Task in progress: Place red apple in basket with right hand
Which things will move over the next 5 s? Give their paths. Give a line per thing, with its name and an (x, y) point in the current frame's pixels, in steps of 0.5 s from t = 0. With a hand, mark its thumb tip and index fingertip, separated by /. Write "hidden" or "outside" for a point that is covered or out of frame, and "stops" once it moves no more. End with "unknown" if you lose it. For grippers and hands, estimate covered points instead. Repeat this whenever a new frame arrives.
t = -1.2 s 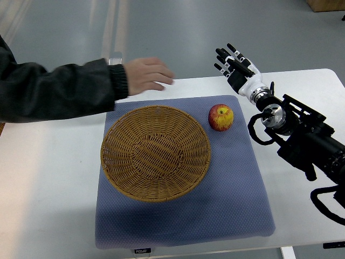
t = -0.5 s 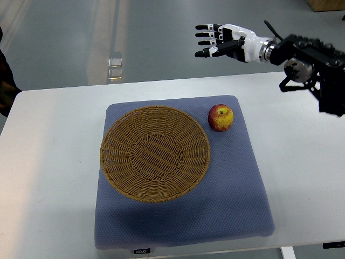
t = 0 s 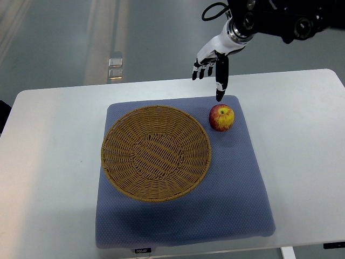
red apple: (221, 118) (221, 118) (221, 118) (206, 114) (187, 110) (168, 106) (157, 118) (148, 135) (153, 151) (154, 153) (154, 154)
black and white robot hand: (218, 100)/(194, 79) (218, 119)/(196, 98) (229, 130)/(209, 107) (216, 128)/(195, 105) (197, 123)/(175, 102) (179, 119)/(154, 98) (166, 131)/(143, 111) (155, 148)/(134, 128) (161, 162)/(140, 143) (164, 164)/(140, 143) (150, 152)/(121, 126)

